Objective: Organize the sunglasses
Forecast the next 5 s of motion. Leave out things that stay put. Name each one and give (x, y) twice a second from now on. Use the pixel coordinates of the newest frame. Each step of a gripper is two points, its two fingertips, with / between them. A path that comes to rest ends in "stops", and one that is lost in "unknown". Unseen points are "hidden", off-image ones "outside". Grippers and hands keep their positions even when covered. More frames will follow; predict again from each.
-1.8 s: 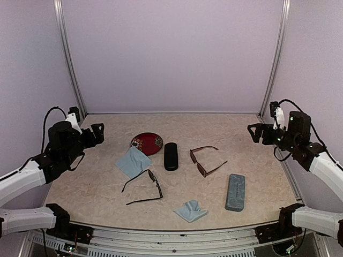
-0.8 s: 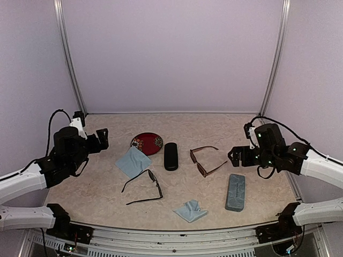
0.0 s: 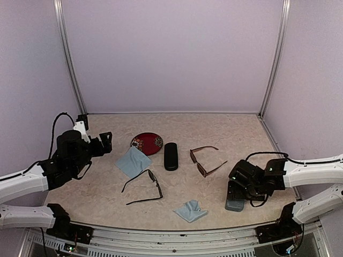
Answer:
grey-blue glasses case with green lining: (235, 193) (235, 193) (235, 187) (206, 160) (187, 152) (174, 153) (164, 155) stops
robot's left gripper: (91, 137)/(111, 133) (92, 138)/(111, 134) (93, 138)/(113, 134) (119, 140)/(137, 144) (144, 141)/(155, 152) (153, 144)/(158, 160) (160, 146)/(160, 166) (160, 148)/(160, 166) (160, 146)/(159, 162) stops
robot's right gripper: (228, 192)/(251, 194) (223, 194)/(244, 195) (227, 190)/(242, 190) (204, 164)/(218, 158) (171, 160)/(177, 147) (170, 165)/(170, 150) (168, 168)/(165, 153) (169, 169)/(165, 154) (169, 167)/(165, 153) (168, 166)/(165, 152) (166, 165)/(166, 147)

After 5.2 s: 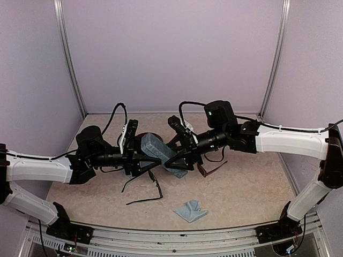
grey-blue glasses case with green lining: (164, 155) (166, 157) (167, 163) (168, 166) (165, 163) (163, 156) (164, 154) (176, 155) (209, 151) (236, 148) (241, 157)
robot's left gripper: (159, 148)/(160, 161) (160, 150)/(160, 165) (159, 158)/(156, 177) (160, 162)/(158, 182) (156, 166)/(153, 186) (150, 151)/(150, 167) (155, 157)/(155, 172) (157, 157)/(156, 171) (141, 137)/(150, 151) (130, 135)/(146, 142) (127, 135)/(144, 141)
robot's right gripper: (166, 164)/(165, 149) (170, 162)/(167, 150) (177, 164)/(170, 157) (180, 163)/(172, 160) (188, 148)/(184, 148) (194, 139)/(193, 131) (171, 151)/(174, 142) (174, 150)/(175, 147) (208, 143)/(210, 141) (243, 145)/(246, 144) (248, 153)/(251, 152)

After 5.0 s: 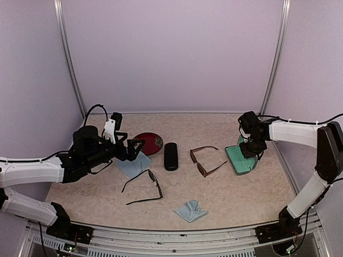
grey-blue glasses case with green lining: (242, 156) (229, 159) (228, 156) (229, 158) stops
brown sunglasses: (206, 161) (197, 162) (192, 163) stops
robot's left gripper: (127, 135)/(144, 141) (126, 134)/(143, 140) (126, 134)/(143, 140) (125, 135)/(143, 140) (125, 135)/(143, 141) (125, 136)/(143, 142) (128, 143)/(146, 150) stops
robot's right gripper: (248, 153)/(251, 152) (235, 156)/(238, 155) (235, 153)/(238, 152) (235, 154)/(237, 153) (233, 155)/(235, 154) (231, 156)/(236, 152) (213, 158)/(223, 150) (198, 192)/(202, 187) (195, 203)/(198, 198) (193, 208)/(195, 204) (192, 200)/(192, 200)

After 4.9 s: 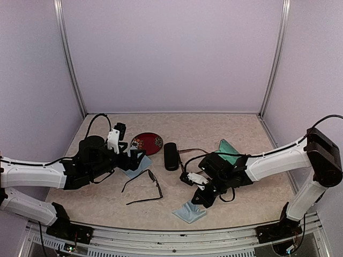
small light blue cleaning cloth: (190, 213) (190, 214) (189, 215) (190, 207) (193, 188) (194, 184) (196, 180) (196, 177) (197, 175) (198, 180) (195, 189)
robot's left gripper: (128, 145)/(145, 151) (128, 146)/(145, 153) (127, 147)/(145, 154) (127, 148)/(145, 155) (148, 156)/(161, 170) (180, 170)/(188, 187) (178, 171)/(188, 185) (182, 175)/(191, 184) (187, 178)/(192, 183) (190, 182)/(190, 182) (190, 191)/(190, 191)
robot's right gripper: (193, 203)/(193, 202) (190, 203)/(192, 198) (190, 207)/(192, 203) (193, 206)/(193, 205) (195, 183)/(195, 183) (196, 181)/(196, 181) (198, 171)/(198, 171) (200, 164)/(200, 164) (201, 161)/(201, 161) (203, 163)/(203, 163) (206, 181)/(215, 174)

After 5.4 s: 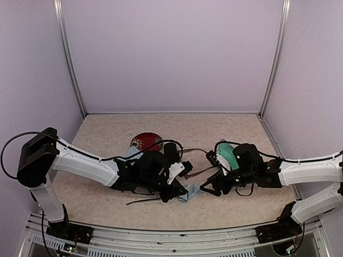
small light blue cleaning cloth: (189, 192) (187, 191) (186, 191) (186, 191) (186, 191) (185, 192) (187, 192) (189, 191) (195, 193) (197, 196) (195, 194)
robot's left gripper: (185, 192)/(185, 192) (179, 185)/(179, 185) (179, 187)/(180, 187) (179, 188)/(179, 188) (180, 190)/(180, 190) (180, 191)/(180, 191) (181, 191)/(181, 191) (182, 187)/(182, 187) (189, 188)/(189, 188) (188, 197)/(188, 197) (185, 184)/(185, 184)
robot's right gripper: (201, 188)/(208, 181) (193, 198)/(199, 193) (184, 196)/(189, 192) (184, 200)/(188, 195) (187, 199)/(189, 197) (193, 194)/(193, 194) (193, 187)/(193, 187) (197, 180)/(197, 180) (203, 178)/(203, 177) (210, 183)/(210, 182) (209, 179)/(209, 179)

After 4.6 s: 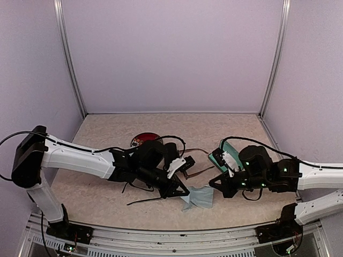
robot's left gripper: (188, 193)/(188, 193) (186, 182)/(186, 183) (185, 183)/(185, 183) (185, 192)/(185, 193) (187, 197)/(187, 197) (185, 196)/(185, 196) (186, 199)/(186, 200) (181, 197)/(184, 204) (177, 180)/(182, 186) (179, 185)/(185, 190) (179, 175)/(187, 180)
robot's right gripper: (210, 184)/(210, 183) (208, 179)/(208, 178) (205, 178)/(205, 178) (208, 183)/(209, 183) (211, 191)/(211, 191) (208, 194)/(208, 194) (208, 199)/(208, 199) (208, 194)/(214, 191) (207, 188)/(214, 185) (214, 166)/(222, 165) (217, 171)/(223, 169)

